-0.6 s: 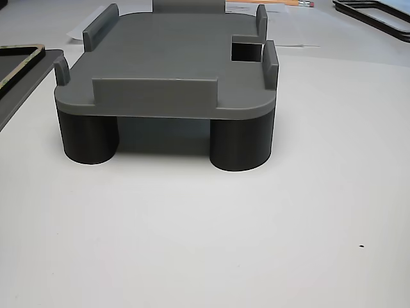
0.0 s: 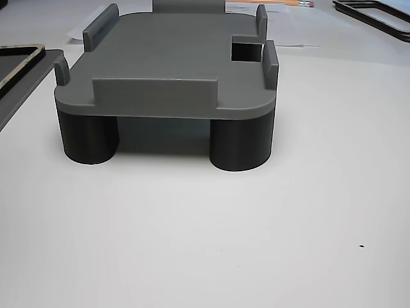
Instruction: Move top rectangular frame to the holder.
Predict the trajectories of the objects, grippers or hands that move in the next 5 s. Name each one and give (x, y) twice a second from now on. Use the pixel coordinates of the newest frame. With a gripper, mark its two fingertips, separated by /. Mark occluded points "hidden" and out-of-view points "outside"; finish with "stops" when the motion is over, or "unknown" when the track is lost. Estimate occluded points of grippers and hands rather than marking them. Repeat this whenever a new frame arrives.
black robot gripper: outside outside outside (0, 12)/(16, 6) (6, 24)/(27, 18) (14, 40)/(42, 32) (17, 52)/(44, 45) (16, 61)/(38, 57) (15, 68)/(33, 66) outside outside

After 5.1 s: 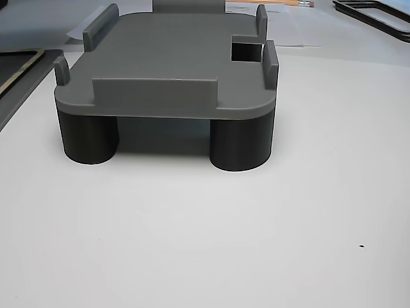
black rectangular frame with beige tape: hidden hidden hidden (130, 6) (155, 11) (180, 15) (176, 29) (174, 37) (173, 43) (172, 49) (172, 51)
black robot gripper: outside outside outside (86, 12)/(101, 9) (83, 25)/(99, 23) (80, 38)/(97, 36) (77, 50)/(95, 47) outside outside outside outside

